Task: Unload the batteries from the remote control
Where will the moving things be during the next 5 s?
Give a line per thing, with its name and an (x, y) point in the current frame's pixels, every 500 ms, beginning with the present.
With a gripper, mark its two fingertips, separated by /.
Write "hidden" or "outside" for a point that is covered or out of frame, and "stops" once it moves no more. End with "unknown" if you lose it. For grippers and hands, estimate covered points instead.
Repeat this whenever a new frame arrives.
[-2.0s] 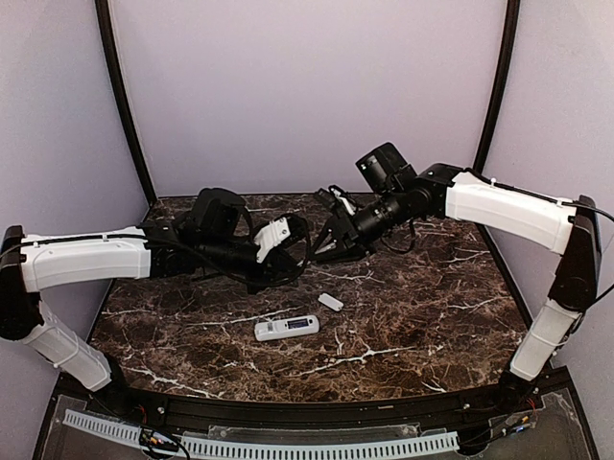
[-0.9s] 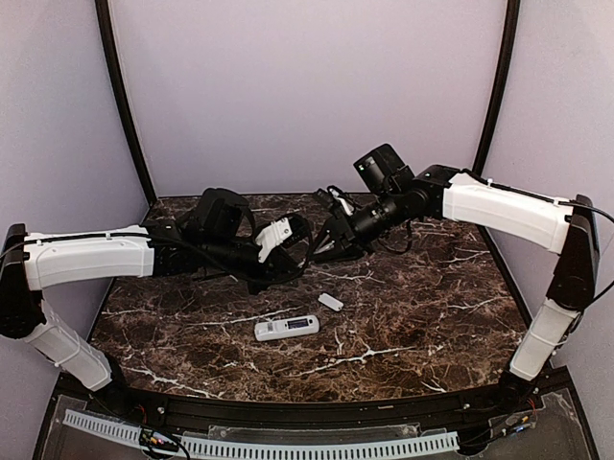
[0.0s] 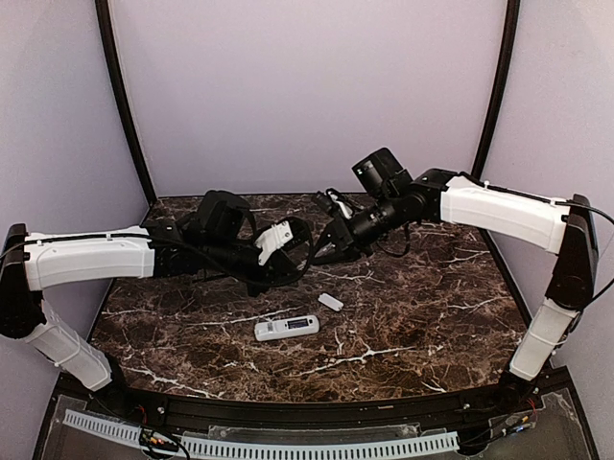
thin clear-handled screwdriver: (310, 261) (324, 271) (333, 275) (331, 288) (326, 298) (324, 303) (322, 303) (321, 301) (322, 302) stops
robot's left gripper: (299, 273)/(300, 276) (286, 249)/(301, 284) (258, 250)/(280, 272) (238, 297)/(259, 305) (237, 316)/(256, 321) (243, 328)/(262, 333) (246, 335)/(265, 339) (255, 329)/(274, 333) stops
robot's right gripper: (309, 262)/(312, 263) (324, 271)/(327, 271) (334, 274)/(337, 274) (337, 284)/(341, 284) (323, 299)/(327, 299) (324, 304)/(328, 304) (323, 306)/(327, 306) (320, 299)/(324, 298) (320, 299)/(324, 299) (327, 303)/(331, 303) (327, 304)/(331, 303)

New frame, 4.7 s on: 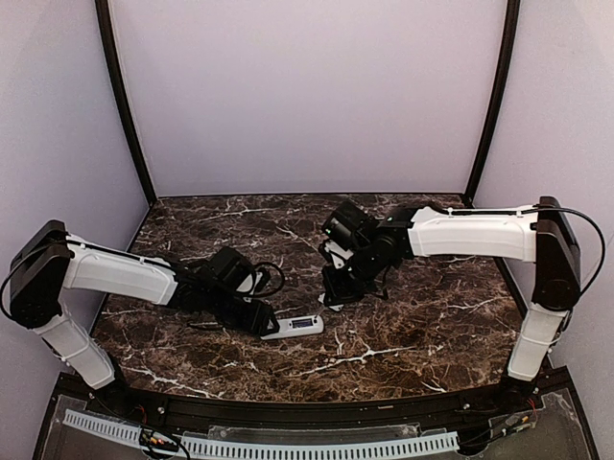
thin clear-handled screwdriver: (325, 305) (325, 305) (323, 306) (322, 306) (324, 306) (328, 308) (331, 311) (332, 312) (332, 312) (326, 307) (314, 297)
robot's right gripper: (327, 303)/(331, 303) (326, 304)/(330, 304) (324, 304)/(328, 303) (322, 304)/(326, 304) (324, 305)/(328, 305) (329, 307)/(332, 307) (333, 309)/(336, 310) (334, 312)/(336, 314) (334, 312)/(336, 314) (332, 306)/(334, 308) (318, 298)/(319, 299)

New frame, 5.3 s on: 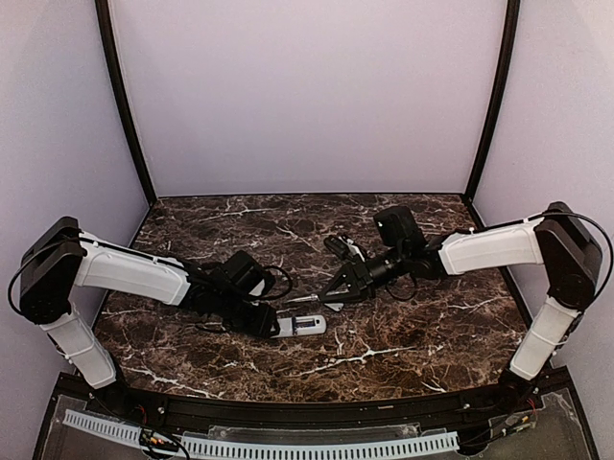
thin clear-handled screwdriver: (316, 298) (326, 294) (321, 300) (321, 306) (322, 310) (320, 310) (317, 318) (320, 315) (335, 304) (355, 296) (370, 306)
small purple battery: (295, 326) (296, 326) (296, 326) (298, 326) (298, 326) (298, 327) (297, 341) (304, 354) (313, 360) (317, 362) (322, 363)
robot's left gripper: (262, 329)/(279, 333) (262, 328)/(280, 332) (263, 328)/(280, 331) (267, 326)/(283, 330) (267, 326)/(284, 329) (268, 325)/(285, 329) (268, 325)/(285, 328) (268, 325)/(285, 328) (261, 318)/(286, 332) (269, 273)/(285, 307) (291, 297)/(286, 331)
robot's right gripper: (321, 298)/(322, 299) (331, 296)/(333, 297) (325, 302)/(328, 302) (324, 308)/(327, 308) (325, 312)/(328, 311) (322, 313)/(325, 313) (319, 320)/(322, 319) (321, 317)/(324, 317) (336, 306)/(339, 305) (361, 297)/(364, 296) (376, 306)/(379, 305)

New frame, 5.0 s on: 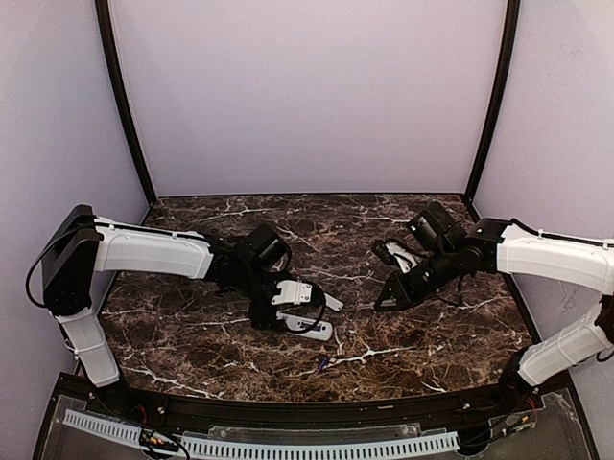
white remote control: (301, 327) (301, 327) (302, 327) (301, 327) (299, 327) (298, 327) (298, 327) (298, 327) (298, 327) (315, 334) (333, 336)
thin clear-handled screwdriver: (371, 307) (376, 308) (371, 310) (368, 308) (368, 305) (368, 304) (366, 301) (363, 299) (363, 299) (365, 296) (369, 293)
robot's left gripper: (291, 298)/(286, 331) (287, 309)/(283, 335) (280, 327)/(280, 348) (299, 339)/(302, 358) (325, 321)/(329, 340) (278, 273)/(292, 313) (255, 282)/(266, 322) (270, 298)/(276, 335) (273, 314)/(277, 340) (290, 324)/(290, 342) (318, 330)/(320, 347)
robot's right gripper: (377, 307)/(380, 306) (381, 309)/(384, 308) (377, 310)/(380, 309) (372, 308)/(375, 307) (373, 304)/(376, 304) (374, 303)/(377, 302) (370, 301)/(373, 300) (368, 299)/(371, 298) (368, 299)/(371, 298) (370, 298)/(373, 297) (375, 294)/(378, 293)

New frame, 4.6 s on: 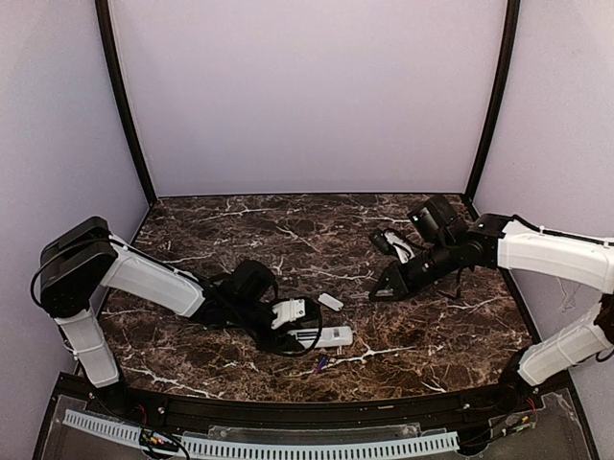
white remote control: (320, 337) (338, 336) stops
thin clear-handled screwdriver: (366, 295) (370, 292) (369, 294) (367, 297) (368, 305) (359, 315) (357, 319) stops
robot's left gripper: (301, 329)/(302, 347) (319, 330)/(322, 348) (311, 323)/(318, 355) (293, 294)/(310, 332) (299, 305)/(308, 344) (310, 321)/(313, 351) (310, 326)/(314, 354) (312, 328)/(316, 350) (315, 329)/(318, 346) stops
robot's right gripper: (372, 297)/(375, 296) (376, 293)/(379, 293) (375, 295)/(378, 294) (373, 298)/(375, 297) (372, 308)/(375, 307) (361, 318)/(364, 317) stops

